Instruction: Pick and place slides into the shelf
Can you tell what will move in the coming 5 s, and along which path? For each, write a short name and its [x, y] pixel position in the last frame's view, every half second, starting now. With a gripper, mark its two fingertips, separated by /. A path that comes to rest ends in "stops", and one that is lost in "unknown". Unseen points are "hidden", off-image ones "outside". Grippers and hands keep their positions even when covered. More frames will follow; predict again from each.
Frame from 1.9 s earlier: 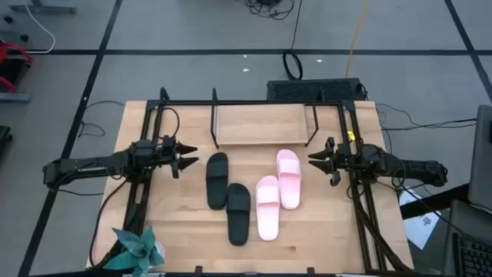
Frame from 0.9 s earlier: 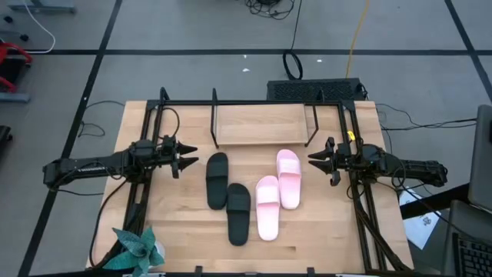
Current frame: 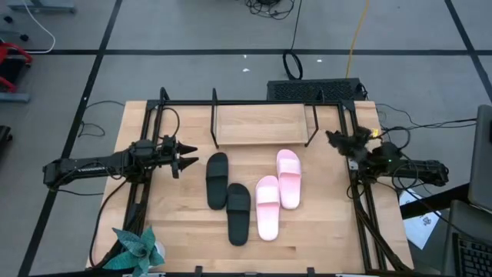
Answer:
robot's left gripper: [198, 151]/[199, 160] [196, 143]/[193, 149] [186, 148]/[176, 152] [200, 164]/[192, 175] [213, 189]/[211, 201] [203, 168]/[209, 181] [204, 172]/[206, 185] [214, 182]/[216, 195] [216, 174]/[220, 186] [216, 173]/[220, 185] [219, 175]/[222, 187]
robot's right gripper: [327, 135]/[324, 133] [339, 130]/[335, 127] [318, 162]/[311, 157] [313, 154]/[307, 147] [306, 156]/[299, 150] [304, 164]/[298, 158] [301, 164]/[295, 158] [294, 163]/[289, 156] [286, 167]/[281, 161] [277, 173]/[273, 166] [276, 173]/[272, 167]

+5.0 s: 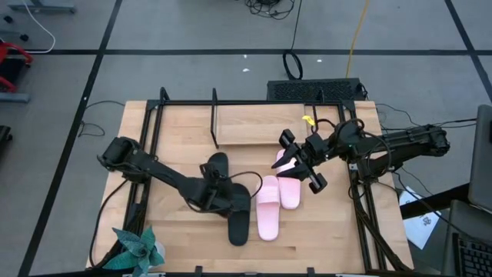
robot's left gripper: [219, 175]/[222, 187] [219, 170]/[223, 182] [219, 172]/[222, 184] [220, 170]/[223, 182] [224, 176]/[227, 188] [215, 186]/[218, 198] [216, 187]/[218, 200] [215, 185]/[218, 197] [221, 169]/[223, 180] [220, 171]/[221, 177] [218, 178]/[218, 178]
robot's right gripper: [276, 173]/[272, 167] [275, 174]/[271, 168] [275, 174]/[271, 168] [272, 165]/[269, 159] [270, 161]/[267, 155] [267, 159]/[265, 153] [265, 155]/[264, 149] [280, 147]/[278, 142] [291, 145]/[289, 140] stops

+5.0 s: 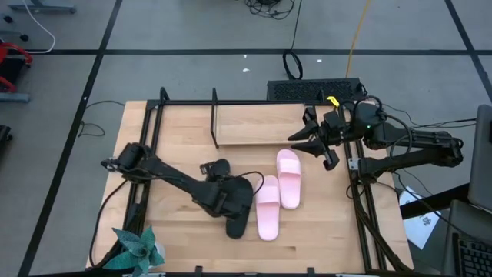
black slide sandal: [219, 187] [218, 195] [235, 165] [241, 115] [234, 113] [232, 116] [230, 118] [227, 121] stops
robot's left gripper: [218, 178]/[218, 178] [214, 183]/[214, 183] [235, 154]/[235, 154] [239, 103]/[239, 103] [235, 102]/[235, 102] [233, 104]/[233, 104] [229, 109]/[229, 109] [229, 112]/[229, 112] [231, 114]/[231, 114] [232, 115]/[232, 116] [233, 114]/[232, 119]
robot's right gripper: [292, 144]/[289, 139] [297, 138]/[294, 133] [313, 128]/[309, 122] [315, 105]/[313, 98] [313, 96]/[313, 90] stops

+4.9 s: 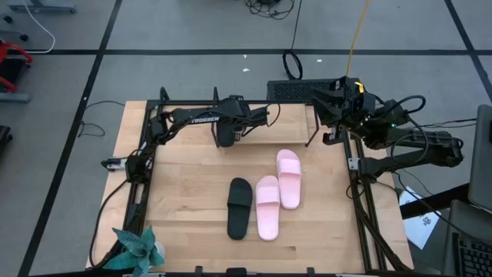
black slide sandal: [239, 209] [239, 209] [239, 209] [239, 209] [239, 209] [239, 209] [239, 209] [240, 209] [239, 209] [240, 206] [252, 179]
robot's left gripper: [232, 114]/[232, 118] [233, 113]/[233, 120] [231, 113]/[231, 124] [229, 135]/[229, 147] [230, 185]/[227, 198] [236, 208]/[234, 222] [243, 202]/[241, 214] [244, 195]/[242, 207] [240, 189]/[240, 197] [235, 192]/[235, 192] [250, 162]/[250, 162]
robot's right gripper: [313, 96]/[314, 90] [313, 96]/[314, 90] [309, 98]/[309, 91] [309, 91]/[310, 85] [308, 92]/[309, 86] [308, 100]/[308, 94] [301, 109]/[301, 103] [300, 116]/[300, 109] [300, 117]/[299, 110] [305, 114]/[304, 107] [327, 100]/[326, 93]

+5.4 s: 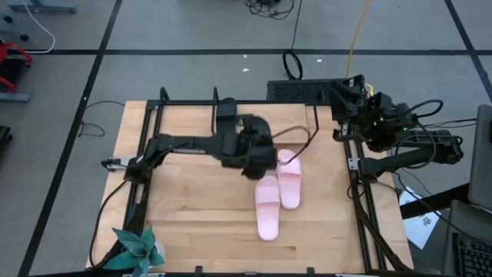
black slide sandal: [257, 148] [257, 138] [257, 127] [258, 117] [257, 119] [254, 118] [257, 125] [255, 126] [251, 121] stops
robot's left gripper: [255, 131]/[255, 131] [255, 100]/[255, 100] [253, 99]/[253, 99] [258, 102]/[258, 102] [258, 105]/[258, 105] [254, 106]/[254, 106] [261, 113]/[261, 113] [257, 116]/[257, 116] [252, 107]/[252, 107] stops
robot's right gripper: [331, 87]/[332, 81] [330, 87]/[333, 80] [329, 85]/[332, 78] [326, 83]/[330, 77] [326, 82]/[330, 75] [329, 81]/[333, 75] [331, 80]/[335, 74] [328, 80]/[332, 74] [321, 81]/[325, 75] stops

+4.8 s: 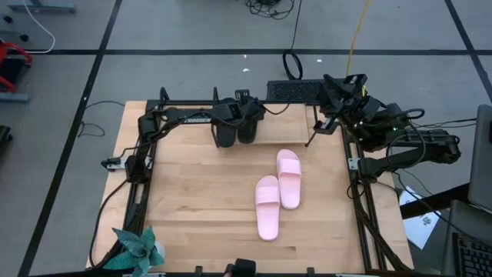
robot's left gripper: [248, 106]/[248, 106] [248, 108]/[248, 108] [247, 110]/[247, 110] [248, 112]/[248, 112] stops

